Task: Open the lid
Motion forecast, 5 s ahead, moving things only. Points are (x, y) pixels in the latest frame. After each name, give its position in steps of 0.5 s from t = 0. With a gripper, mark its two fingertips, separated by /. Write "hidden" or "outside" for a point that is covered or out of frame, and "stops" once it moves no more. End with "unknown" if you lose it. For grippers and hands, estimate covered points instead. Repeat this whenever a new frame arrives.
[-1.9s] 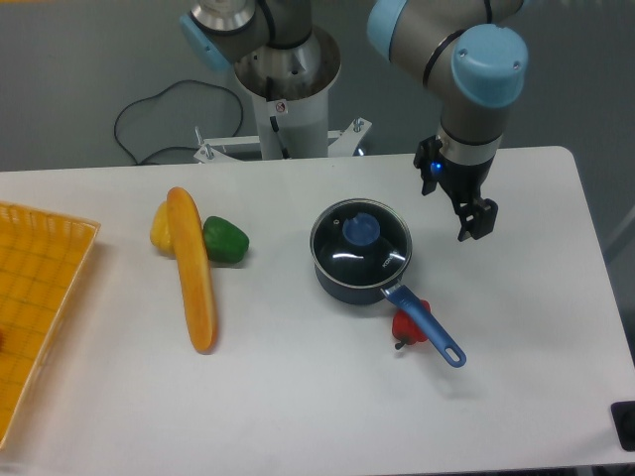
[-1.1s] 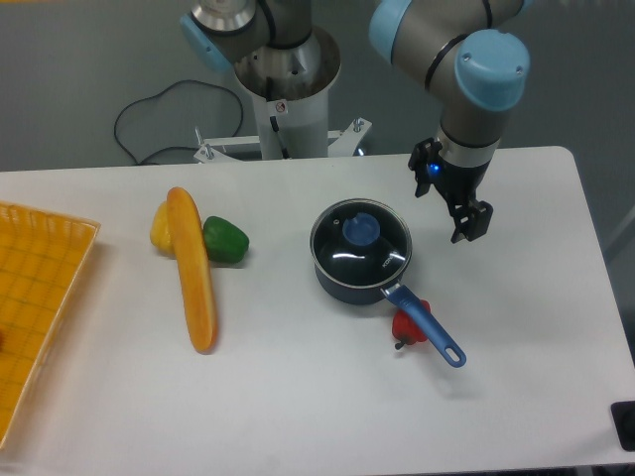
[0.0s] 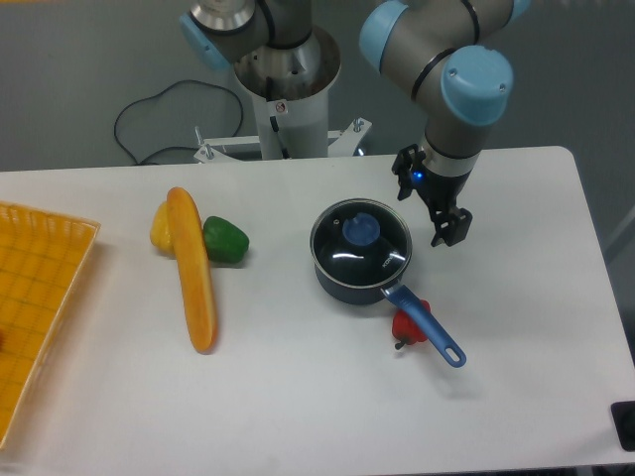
gripper: (437, 241)/(406, 199) (422, 254)/(388, 214) (413, 259)/(378, 222) (394, 247)/(362, 210) (382, 246)/(350, 210) (378, 247)/(346, 211) (377, 247)/(345, 211) (378, 247)/(347, 210) (377, 248)/(346, 212) stops

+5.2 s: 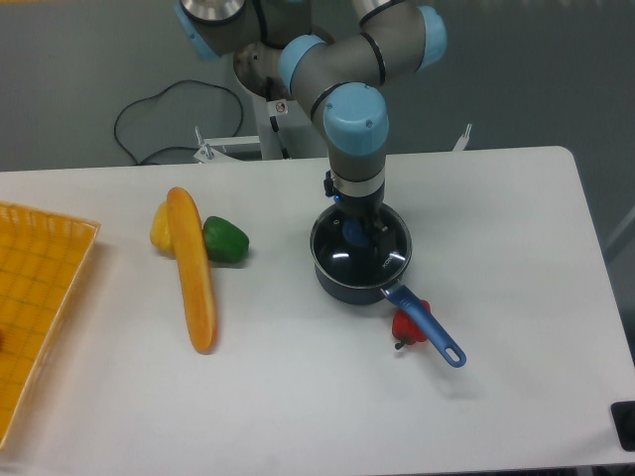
gripper: (376, 249)/(346, 213) (377, 249)/(347, 212) (375, 248)/(347, 214) (372, 249)/(345, 215) (372, 249)/(346, 215) (372, 249)/(347, 217) (373, 249)/(349, 218) (372, 248)/(351, 221) (368, 245)/(355, 227) (371, 246)/(358, 229) (376, 246)/(362, 229)

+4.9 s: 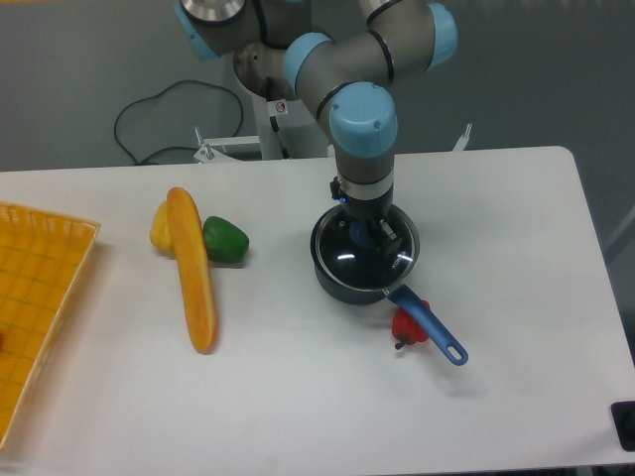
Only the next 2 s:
glass pot lid with blue knob: (367, 246) (371, 247) (371, 258) (370, 269) (370, 275)
gripper: (375, 246)/(362, 229) (380, 245)/(365, 228) (384, 251)/(368, 236) (381, 263)/(363, 250) (382, 279)/(363, 267)

